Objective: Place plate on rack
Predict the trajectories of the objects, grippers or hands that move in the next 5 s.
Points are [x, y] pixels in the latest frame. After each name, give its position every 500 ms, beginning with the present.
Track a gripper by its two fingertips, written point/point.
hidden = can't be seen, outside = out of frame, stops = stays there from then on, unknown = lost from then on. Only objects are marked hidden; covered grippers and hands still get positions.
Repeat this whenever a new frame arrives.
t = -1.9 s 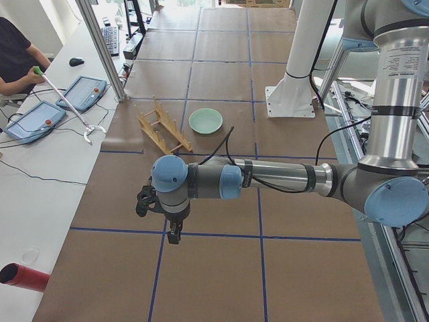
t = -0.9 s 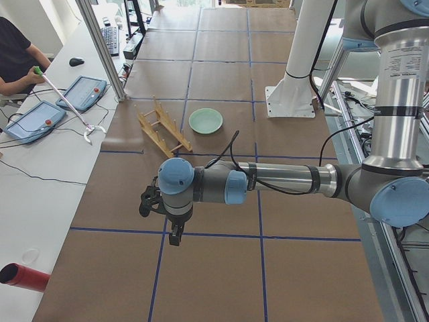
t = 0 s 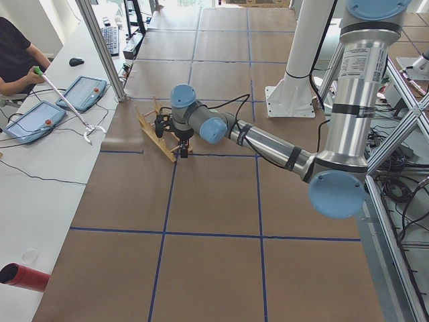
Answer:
light green plate: hidden hidden [206, 121] [206, 121] [206, 121] [206, 121] [206, 122] [195, 107] [182, 88] [163, 76] [143, 78]
robot's left gripper: [185, 157]/[185, 139] [201, 123]/[200, 110] [209, 111]/[208, 100] [205, 114]/[205, 105] [204, 115]/[204, 106] [203, 116]/[204, 108] [204, 115]/[205, 111] [200, 104]/[200, 103] [181, 69]/[181, 69] [153, 57]/[153, 56] [134, 60]/[133, 60]

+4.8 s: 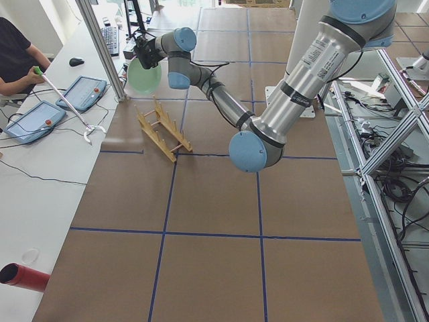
light green plate: [144, 75] [141, 83] [140, 88] [144, 92] [146, 96] [146, 101] stops
robot's left gripper: [137, 57]/[136, 56] [132, 68]/[132, 67] [134, 71]/[134, 70] [139, 74]/[139, 73] [141, 78]/[141, 78] [142, 83]/[142, 83] [144, 88]/[144, 87] [145, 89]/[145, 88] [146, 93]/[141, 79] [149, 122]/[145, 103] [149, 161]/[153, 143]

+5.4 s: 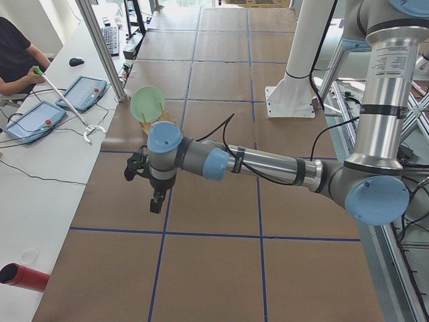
robot's left gripper: [158, 210]/[166, 188] [188, 254]/[194, 226] [188, 251]/[194, 224] [185, 241]/[190, 215] [183, 237]/[190, 212] [184, 238]/[190, 212] [184, 237]/[190, 212] [184, 238]/[190, 213] [187, 238]/[192, 213] [191, 239]/[199, 214] [190, 238]/[199, 214]

